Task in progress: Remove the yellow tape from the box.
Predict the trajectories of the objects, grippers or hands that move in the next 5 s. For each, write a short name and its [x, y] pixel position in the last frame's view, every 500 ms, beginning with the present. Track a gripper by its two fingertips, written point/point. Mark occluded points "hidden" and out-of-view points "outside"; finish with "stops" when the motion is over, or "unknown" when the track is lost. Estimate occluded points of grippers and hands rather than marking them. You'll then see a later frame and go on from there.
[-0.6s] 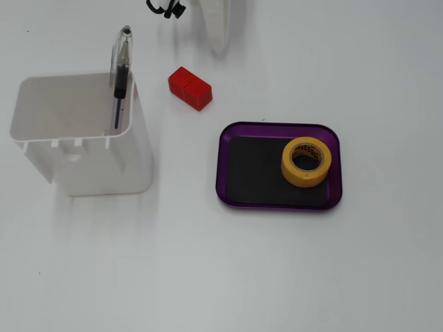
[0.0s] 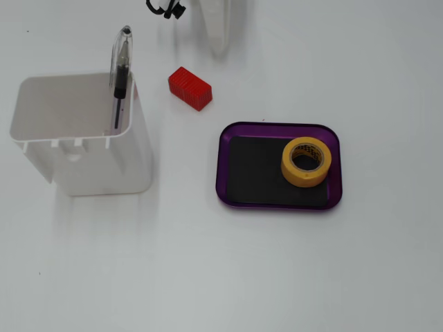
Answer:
yellow tape roll: [306, 162] [306, 162] [306, 162] [306, 162] [306, 162] [306, 162] [306, 162] [301, 155] [287, 134] [260, 91] [238, 60]
white robot gripper: [219, 53]/[217, 47] outside outside outside [332, 118]/[305, 97] [324, 147]/[301, 123] [299, 160]/[280, 135] [294, 152]/[282, 137] [281, 131]/[274, 121] [256, 89]/[251, 79] [235, 58]/[232, 46]

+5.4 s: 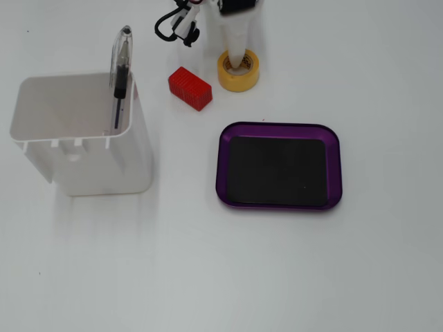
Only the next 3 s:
white robot gripper: [235, 68]/[231, 53] outside [212, 40]/[211, 34] [214, 58]/[213, 51] stops

